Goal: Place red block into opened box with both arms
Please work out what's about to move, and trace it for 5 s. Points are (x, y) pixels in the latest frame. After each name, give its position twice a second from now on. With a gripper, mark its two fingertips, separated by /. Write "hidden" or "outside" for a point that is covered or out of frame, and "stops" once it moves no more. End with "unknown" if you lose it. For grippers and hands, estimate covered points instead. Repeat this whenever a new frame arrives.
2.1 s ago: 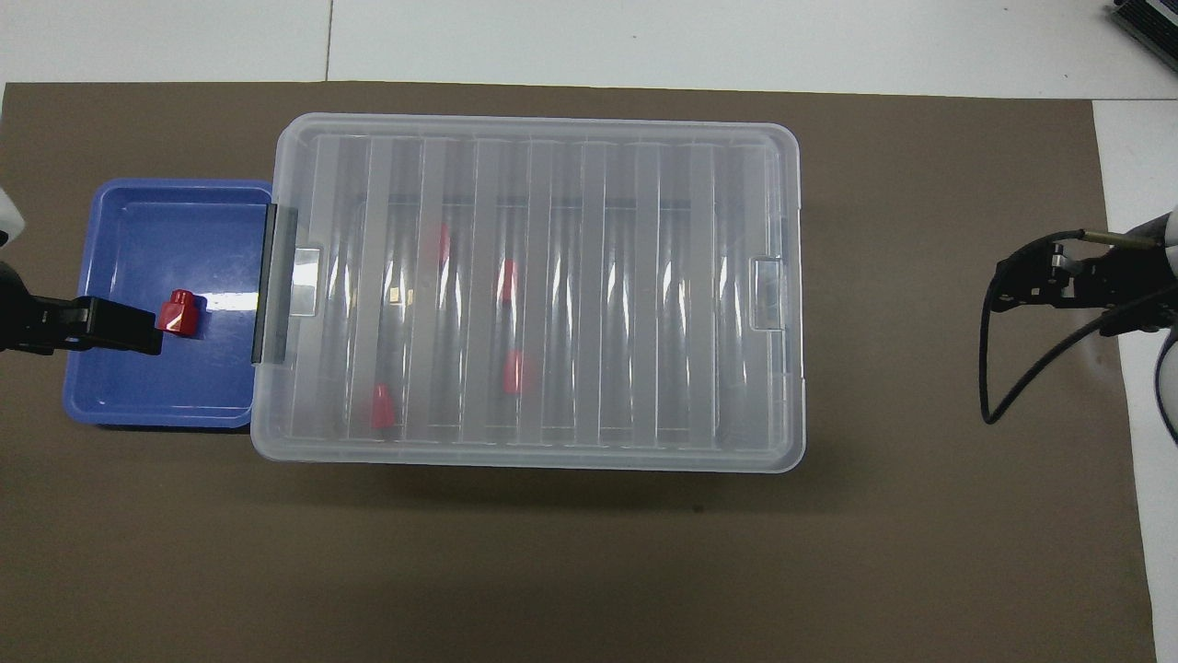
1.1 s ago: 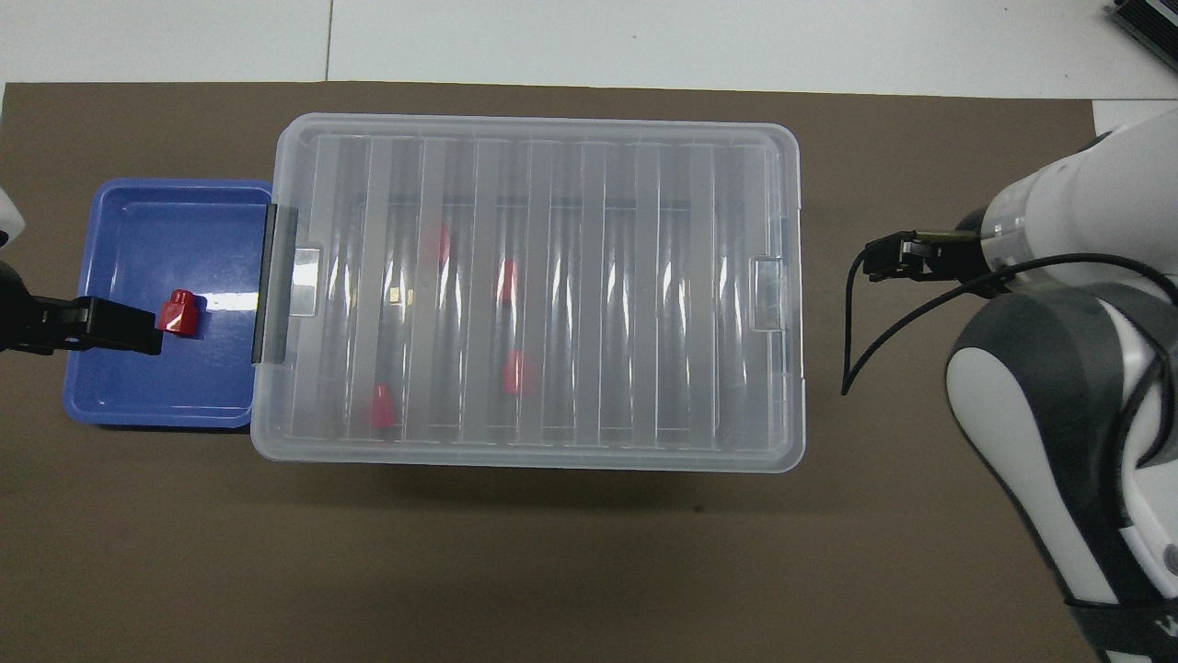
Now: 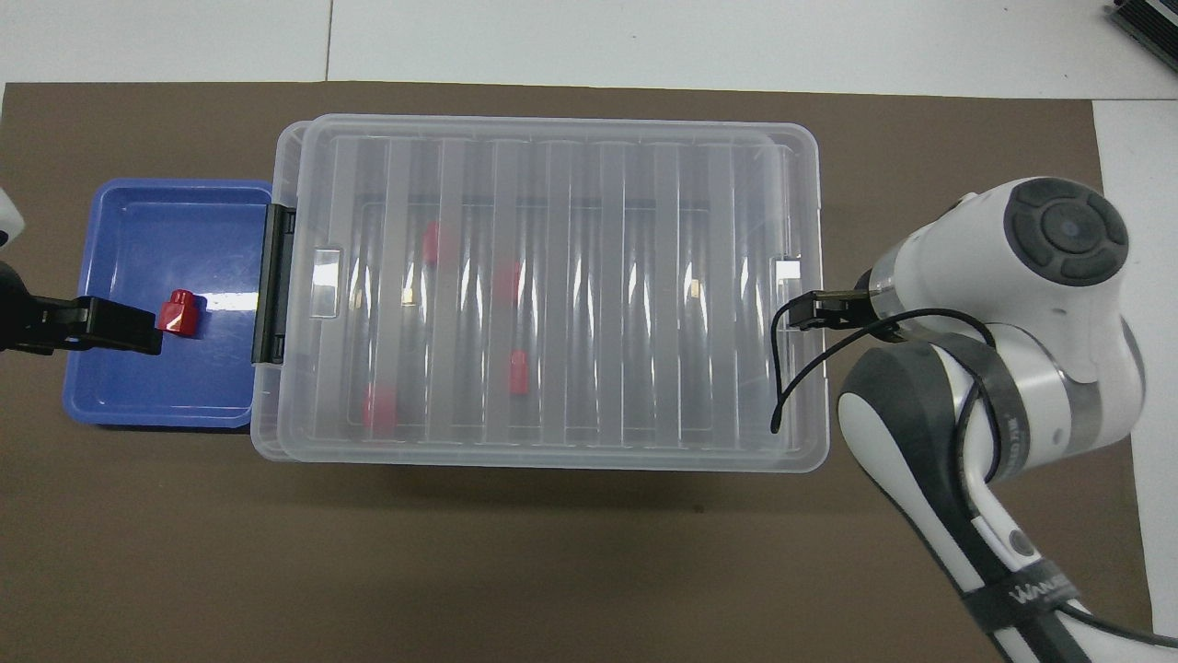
clear ribbed plastic lid: (556, 289) (653, 289) (713, 291) (749, 293) stops
red block: (179, 313) (179, 313) (179, 313) (179, 313) (179, 313) (179, 313) (181, 313) (166, 307) (141, 301) (180, 273) (309, 269)
robot's left gripper: (150, 340)/(48, 341) (150, 340)/(48, 341) (150, 349)/(49, 351) (104, 341)/(1, 348) (131, 296)/(48, 296) (191, 323)/(124, 318) (191, 322)/(132, 316) (191, 324)/(162, 321) (162, 319)/(134, 316) (158, 284)/(125, 291) (356, 257)/(326, 269)
robot's right gripper: (885, 325)/(807, 323) (977, 313)/(900, 320) (1062, 314)/(986, 324) (1075, 311)/(998, 322) (1094, 289)/(1006, 287) (1076, 296)/(979, 274) (1087, 308)/(985, 285) (1085, 319)/(983, 296) stops

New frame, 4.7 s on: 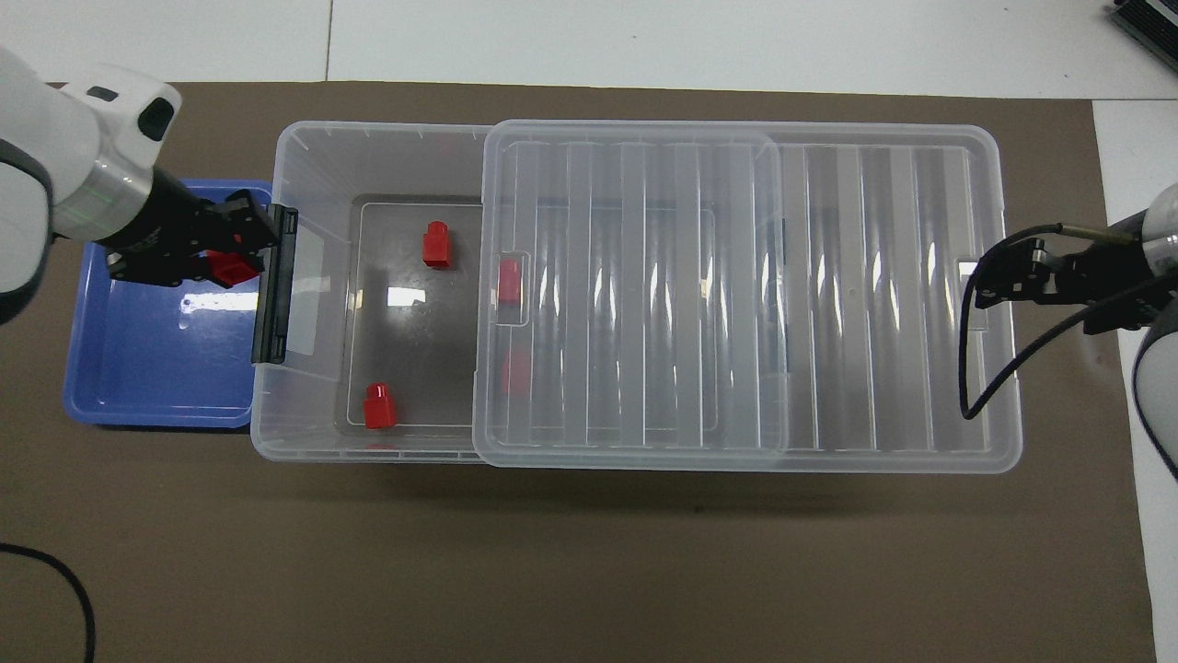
clear ribbed plastic lid: (745, 293) (745, 293) (745, 293) (745, 293) (745, 293) (745, 293) (709, 290) (621, 289) (558, 289) (536, 289) (536, 289)
red block: (230, 258) (375, 278) (416, 302) (414, 312) stops
robot's left gripper: (255, 263)/(223, 276) (399, 278)/(370, 288) (434, 306)/(409, 313) (426, 316)/(402, 323) (433, 311)/(387, 326) (370, 282)/(294, 307) (92, 320)/outside outside (9, 367)/outside (35, 374)/outside (44, 370)/outside
robot's right gripper: (1089, 323)/(988, 300) (1097, 315)/(1008, 293) (1083, 302)/(1076, 299) (1055, 301)/(1054, 301) (1039, 300)/(1038, 300) (1023, 304)/(1022, 304) (969, 290)/(969, 290) (888, 289)/(887, 289) (818, 297)/(818, 297) (814, 294)/(813, 294) (904, 290)/(877, 285)

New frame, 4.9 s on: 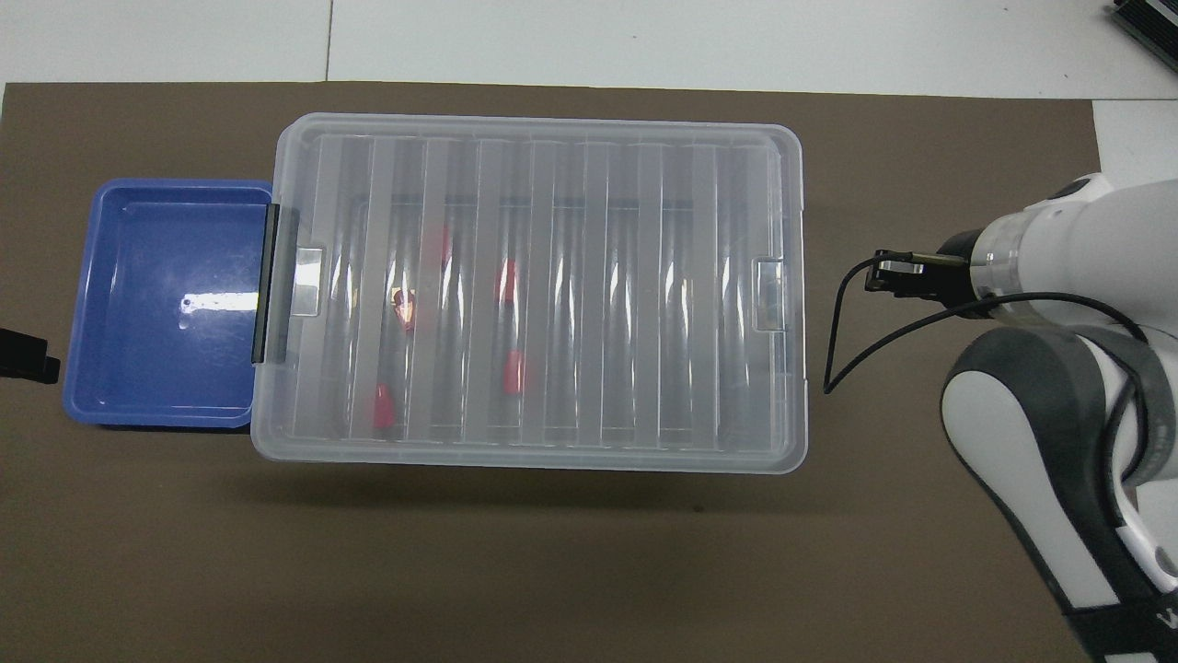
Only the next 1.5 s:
robot's right gripper: (887, 287)/(867, 283) (1054, 303)/(966, 284) (1135, 302)/(1032, 280) (1124, 320)/(1022, 300)

